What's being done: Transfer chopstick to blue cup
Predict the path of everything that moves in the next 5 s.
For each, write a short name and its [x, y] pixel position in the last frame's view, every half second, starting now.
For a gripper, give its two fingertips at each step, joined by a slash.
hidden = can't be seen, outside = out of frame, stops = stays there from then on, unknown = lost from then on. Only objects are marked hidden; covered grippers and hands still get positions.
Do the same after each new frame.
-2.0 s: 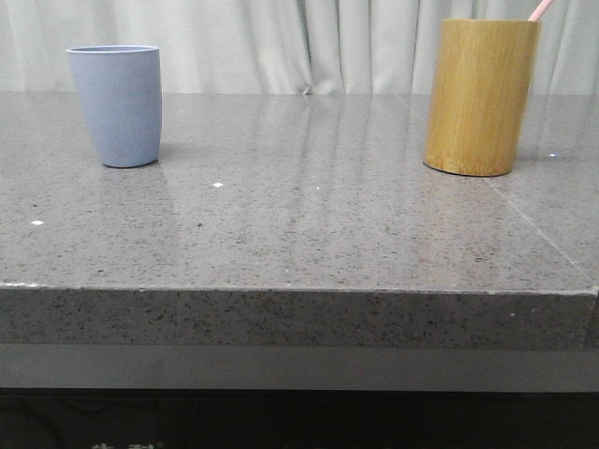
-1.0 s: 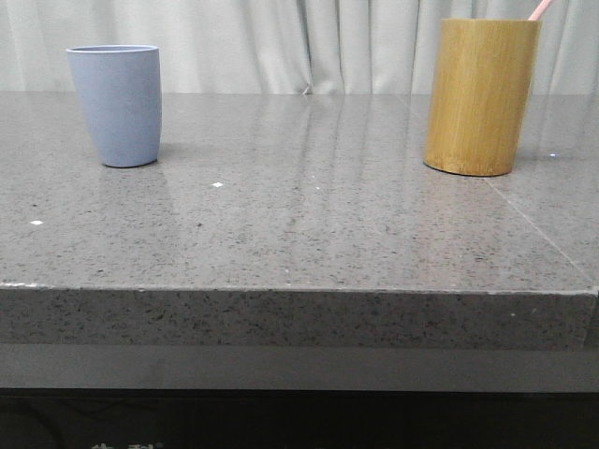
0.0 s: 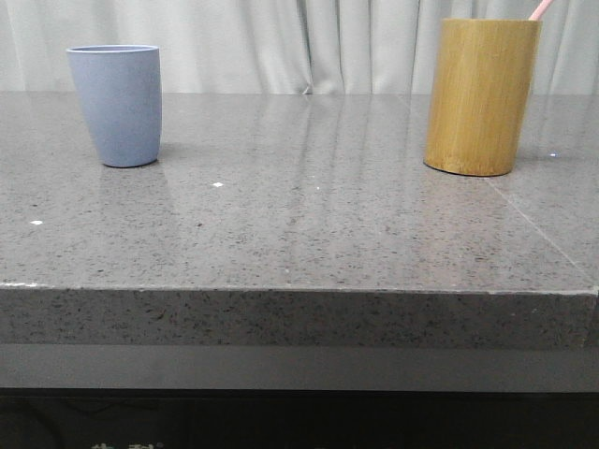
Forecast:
blue cup: [119, 105] [119, 105] [119, 105] [119, 105] [119, 105] [121, 104] [126, 103] [161, 72] [275, 102] [296, 110] [297, 112]
black gripper: outside outside outside outside [5, 5]/[76, 9] [47, 49]/[102, 53] [74, 61]/[104, 62] [112, 29]/[134, 31] [229, 56]/[253, 58] [252, 68]/[276, 70] [251, 75]/[292, 73]

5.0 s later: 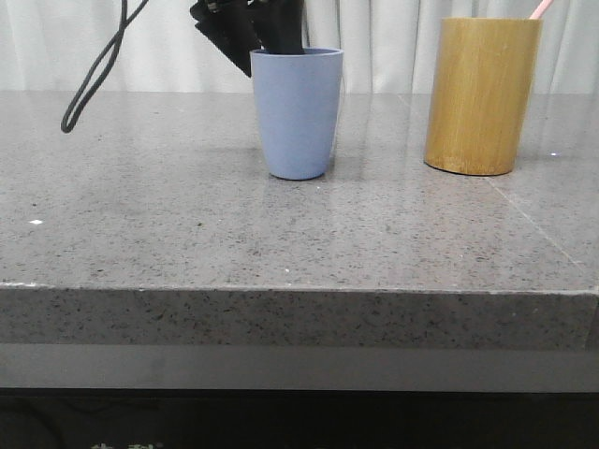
pink chopstick: [535, 16] [535, 16] [535, 16] [535, 16] [535, 16] [535, 15] [530, 12] [516, 7] hidden hidden [325, 27]
black gripper: [251, 77]/[292, 74] [238, 2]/[288, 7] outside outside outside outside outside outside outside outside outside

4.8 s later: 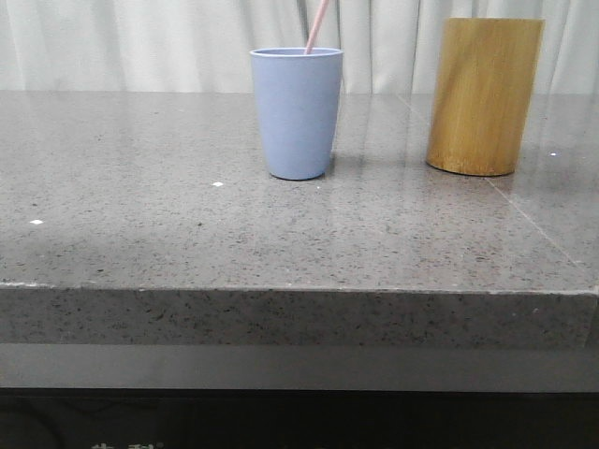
pink chopstick: [317, 23] [336, 32] [343, 35] stops

